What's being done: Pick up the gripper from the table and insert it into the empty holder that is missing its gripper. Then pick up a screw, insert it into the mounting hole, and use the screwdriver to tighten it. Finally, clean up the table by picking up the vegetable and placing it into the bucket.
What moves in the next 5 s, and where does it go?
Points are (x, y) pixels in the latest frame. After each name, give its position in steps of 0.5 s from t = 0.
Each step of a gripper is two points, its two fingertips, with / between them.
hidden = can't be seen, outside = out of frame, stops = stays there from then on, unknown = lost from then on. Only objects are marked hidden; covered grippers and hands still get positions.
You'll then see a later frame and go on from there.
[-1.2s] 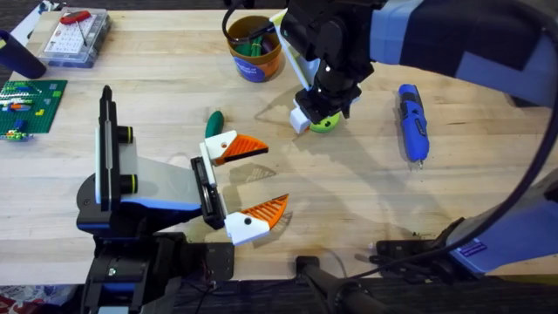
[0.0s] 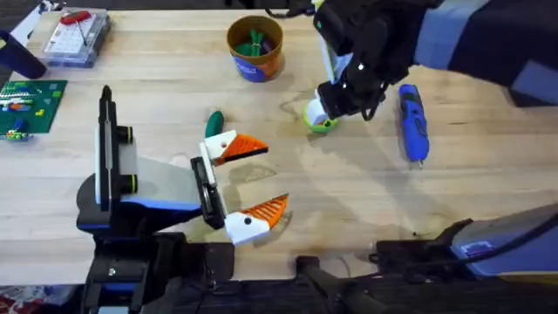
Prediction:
right gripper: (323, 123)/(357, 111) (320, 126)/(352, 114) (316, 130)/(347, 117) (315, 131)/(342, 119) (320, 129)/(337, 121) (325, 127)/(332, 123) (330, 119)/(332, 117) (334, 102)/(337, 101) (338, 86)/(341, 85) (322, 80)/(324, 78) (292, 87)/(294, 85)

